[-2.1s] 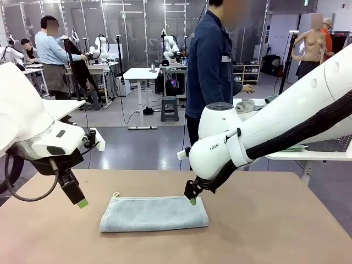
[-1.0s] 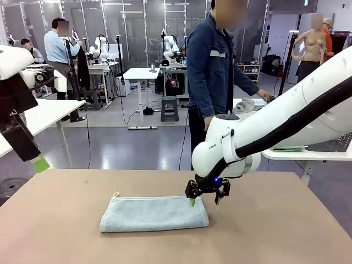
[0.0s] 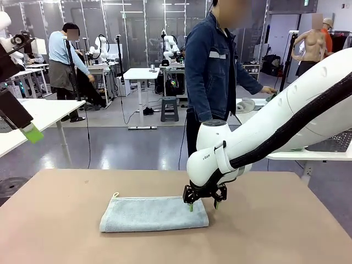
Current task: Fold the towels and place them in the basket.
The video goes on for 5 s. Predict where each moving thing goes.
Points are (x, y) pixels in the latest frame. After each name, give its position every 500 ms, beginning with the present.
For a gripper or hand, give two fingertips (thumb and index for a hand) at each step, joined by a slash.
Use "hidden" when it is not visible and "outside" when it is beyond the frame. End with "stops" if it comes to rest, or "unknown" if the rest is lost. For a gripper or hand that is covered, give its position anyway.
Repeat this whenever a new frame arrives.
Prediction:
light blue towel: (155, 214) (155, 214) (155, 214) (158, 214) (161, 213) (166, 213) (169, 212) (158, 212) (154, 212) stops
green towel: (274, 99) (273, 81) (261, 80) (254, 88) (249, 98) hidden hidden hidden hidden hidden hidden
hand on the left: outside (233, 129)/(230, 134) (253, 102)/(254, 106) (258, 88)/(259, 92) (257, 79)/(259, 82) outside outside outside outside outside outside
hand on the right: (271, 93)/(277, 92) (265, 73)/(270, 69) (254, 69)/(260, 66) outside outside outside outside outside outside outside outside
robot's right gripper: (215, 208)/(192, 209) (202, 212)/(201, 212) (202, 210)/(200, 210) (202, 209)/(200, 210) (204, 208)/(201, 208) (214, 190)/(212, 190) (200, 182)/(198, 183) (168, 183)/(165, 183) (150, 190)/(148, 190) (142, 194)/(140, 194) (145, 193)/(132, 195)

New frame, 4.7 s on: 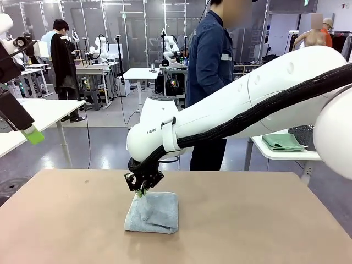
hand on the right: outside outside outside outside outside outside outside outside (259, 98)/(266, 96) outside (266, 119)/(269, 121)
robot's right gripper: (144, 195)/(136, 196) (147, 192)/(127, 193) (150, 192)/(127, 193) (150, 191)/(128, 192) (150, 191)/(127, 192) (149, 188)/(126, 189) (164, 186)/(140, 182) (192, 193)/(173, 179) (204, 203)/(188, 187) (204, 202)/(187, 186) (199, 201)/(184, 185)

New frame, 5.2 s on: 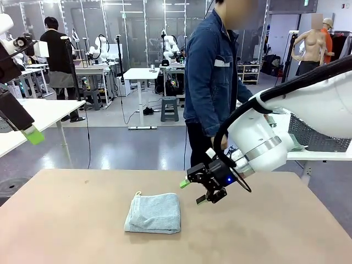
light blue towel: (153, 214) (153, 214) (153, 214) (153, 214) (151, 214) (148, 214) (147, 215) (146, 215) (152, 215) (187, 215) (239, 212)
green towel: (265, 123) (265, 123) hidden hidden hidden hidden hidden hidden hidden (282, 137) (282, 137)
hand on the left: (227, 145)/(223, 149) (266, 118)/(264, 123) outside outside outside outside outside outside (260, 146)/(261, 151) (229, 147)/(224, 151) (244, 146)/(238, 151)
robot's right gripper: (196, 203)/(181, 186) (189, 208)/(175, 192) (184, 213)/(170, 197) (180, 215)/(166, 199) (169, 210)/(162, 203) (165, 208)/(163, 207) (165, 208)/(164, 207) (165, 209)/(164, 208) (167, 207)/(166, 206) (203, 208)/(202, 207) (256, 202)/(255, 202)

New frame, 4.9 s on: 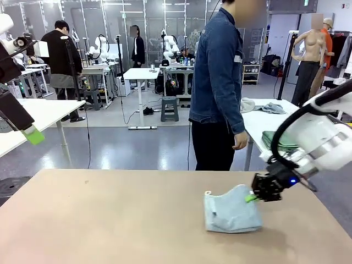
light blue towel: (233, 211) (265, 213) (275, 211) (285, 208) stops
white towel: (245, 106) (245, 106) (245, 105) (245, 105) (247, 98) (206, 117) (161, 125) (152, 126) (166, 130) (160, 176) (155, 221)
hand on the left: (244, 143)/(239, 148) (242, 156)/(235, 161) (224, 144)/(218, 149) (206, 131)/(202, 136) (197, 125)/(195, 130) (187, 111)/(188, 116) (159, 94)/(159, 100) (144, 97)/(145, 102) (131, 98)/(131, 104) (125, 141)/(125, 148) (120, 184)/(119, 193)
hand on the right: outside outside outside (237, 103)/(242, 102) (245, 85)/(254, 84) (199, 95)/(200, 101) (160, 94)/(159, 100) (161, 106)/(160, 114) (191, 114)/(188, 125) (195, 151)/(194, 161) (199, 188)/(200, 197)
robot's right gripper: (246, 203)/(245, 202) (281, 207)/(280, 206) (299, 207)/(298, 206) (310, 203)/(294, 195) (316, 188)/(297, 182) (318, 186)/(292, 179) (319, 186)/(294, 179) (319, 186)/(294, 179) (327, 161)/(300, 161) (342, 127)/(312, 131) (335, 118)/(310, 130)

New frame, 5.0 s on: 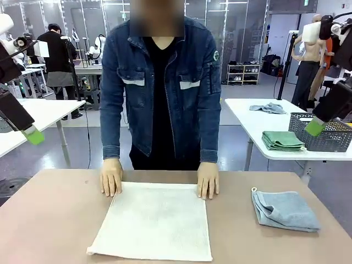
grey-blue towel: (268, 108) (268, 108) (268, 108) hidden hidden hidden hidden hidden hidden (242, 90) (245, 98)
hand on the left: (120, 184)/(119, 193) (118, 177)/(118, 188) (136, 164)/(135, 173) (168, 162)/(165, 169) (200, 159)/(195, 165) (232, 156)/(224, 161) outside outside outside (254, 102)/(254, 107) (264, 98)/(262, 106)
hand on the right: (199, 188)/(200, 197) (196, 179)/(199, 190) (212, 156)/(223, 163) outside outside outside outside outside outside (242, 75)/(250, 75) (245, 76)/(251, 75)
robot's left gripper: (38, 141)/(23, 129) (38, 141)/(23, 129) (38, 141)/(23, 129) (38, 141)/(23, 129) (36, 169)/(37, 146) (41, 209)/(57, 180) (47, 224)/(62, 195) (47, 228)/(63, 199) (94, 241)/(106, 213) (94, 248)/(103, 222) (96, 251)/(105, 224)
robot's right gripper: (335, 118)/(310, 130) (331, 129)/(308, 143) (331, 127)/(308, 141) (331, 127)/(308, 141) (297, 135)/(289, 163) (244, 166)/(247, 201) (235, 183)/(237, 215) (235, 182)/(237, 214) (219, 209)/(225, 239) (207, 221)/(212, 250) (206, 225)/(212, 252)

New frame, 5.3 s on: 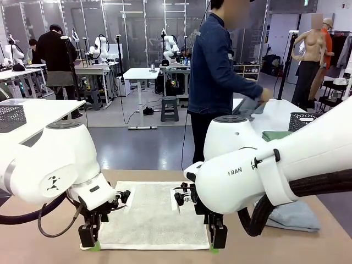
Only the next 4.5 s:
grey-blue towel: (248, 107) (299, 79) (280, 96) (262, 114) (258, 117) (257, 117) (256, 116) (257, 115) stops
hand on the left: (270, 95)/(266, 102) (300, 67)/(303, 71) (277, 91)/(279, 96) (254, 115)/(255, 122) (257, 118)/(257, 125) (266, 116)/(265, 123) (276, 114)/(273, 120) (271, 116)/(268, 122) (267, 119)/(264, 124) (261, 121)/(257, 127)
hand on the right: (250, 82)/(256, 81) (274, 61)/(281, 59) outside outside outside outside outside outside outside (249, 99)/(253, 101)
robot's left gripper: (98, 250)/(106, 223) (97, 251)/(106, 224) (99, 250)/(107, 224) (98, 254)/(105, 229) (95, 261)/(102, 236) (93, 262)/(101, 237) (93, 262)/(100, 237) (95, 260)/(100, 242) (98, 253)/(100, 248) (99, 252)/(100, 249)
robot's right gripper: (207, 226)/(213, 253) (206, 227)/(211, 254) (207, 230)/(211, 256) (201, 232)/(203, 257) (203, 234)/(205, 259) (204, 235)/(207, 260) (203, 242)/outside (203, 244)/(205, 263) (203, 248)/(203, 253) (203, 248)/(203, 251)

